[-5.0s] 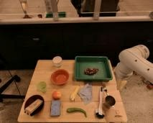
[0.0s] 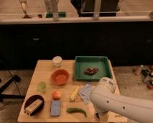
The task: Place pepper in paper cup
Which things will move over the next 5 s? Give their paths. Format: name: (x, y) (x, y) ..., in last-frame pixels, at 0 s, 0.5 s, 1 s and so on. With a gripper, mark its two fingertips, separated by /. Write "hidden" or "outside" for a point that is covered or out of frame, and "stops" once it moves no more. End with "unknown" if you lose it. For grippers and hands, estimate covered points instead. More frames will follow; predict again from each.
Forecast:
green pepper: (77, 111) (77, 111) (77, 111) (77, 111) (77, 111) (77, 111) (79, 110) (79, 108) (80, 110) stops
robot's right gripper: outside/(94, 102) outside/(93, 105) outside/(91, 107) outside/(89, 109) outside/(87, 111) outside/(86, 112) outside/(85, 113) outside/(85, 114) outside/(85, 114) outside/(88, 111) outside/(87, 109)

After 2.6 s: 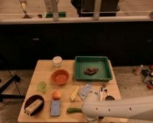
green pepper: (77, 111) (80, 110) (79, 107) (80, 110) (80, 111) (80, 111) hidden hidden hidden (80, 111) (80, 110)
robot's right gripper: outside/(86, 112) outside/(85, 113) outside/(85, 114) outside/(85, 114) outside/(88, 110) outside/(86, 109) outside/(85, 108) outside/(84, 108) (72, 122)/(83, 107) (72, 120)/(84, 106) (72, 118)/(84, 106)

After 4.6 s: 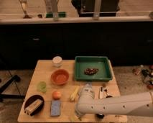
green pepper: (80, 111) (80, 110) (80, 110) (79, 108) (80, 106) (81, 104) (82, 101) (82, 96) (81, 92) (81, 89) (81, 87)
yellow corn cob: (75, 93) (75, 93) (74, 93) (72, 93) stops
light blue cloth: (86, 92) (86, 92) (86, 92) (86, 92) (87, 93) (87, 93) (87, 94) (87, 95) stops
robot's right gripper: (72, 119)/(84, 106) (72, 118)/(84, 106) (75, 115)/(81, 109) (78, 112)/(79, 111) (82, 112)/(82, 111) (83, 109)/(84, 108) (85, 105)/(86, 104) (86, 100)/(87, 99) (87, 95)/(87, 94) (86, 92)/(87, 91) (87, 90)/(87, 89)

